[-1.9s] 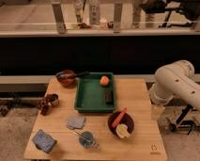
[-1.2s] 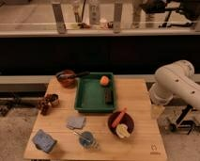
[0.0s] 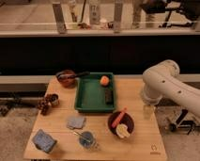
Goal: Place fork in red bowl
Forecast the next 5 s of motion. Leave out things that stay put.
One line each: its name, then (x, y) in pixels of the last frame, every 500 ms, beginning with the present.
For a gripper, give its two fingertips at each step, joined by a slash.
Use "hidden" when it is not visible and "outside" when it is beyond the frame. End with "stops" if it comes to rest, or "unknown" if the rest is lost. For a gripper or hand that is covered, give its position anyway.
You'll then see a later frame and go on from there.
robot's right gripper: (147, 116)/(141, 93) (142, 116)/(134, 94) (138, 116)/(129, 95) (134, 118)/(126, 96) (134, 119)/(126, 98) (135, 119)/(130, 100) (133, 119)/(129, 102) (132, 116)/(129, 106) (135, 113)/(134, 109) (132, 126)/(121, 108) (121, 136)/(101, 117)

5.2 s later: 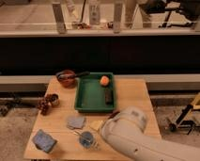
robot's right gripper: (115, 140)/(92, 124) (111, 147)/(86, 135) (111, 144)/(87, 134) (107, 147)/(82, 138) (106, 144)/(80, 138) (106, 141)/(81, 136) (105, 141)/(81, 144) (104, 142)/(80, 146) (102, 142)/(78, 146) (100, 141)/(77, 145) (100, 141)/(78, 146)

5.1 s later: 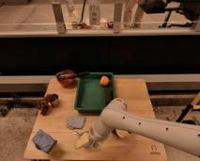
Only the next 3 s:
robot's right gripper: (100, 141)/(78, 147) (99, 141)/(78, 148) (99, 137)/(78, 144) (102, 135)/(83, 142) (105, 138)/(87, 148) (103, 141)/(86, 151) (97, 144)/(89, 148)

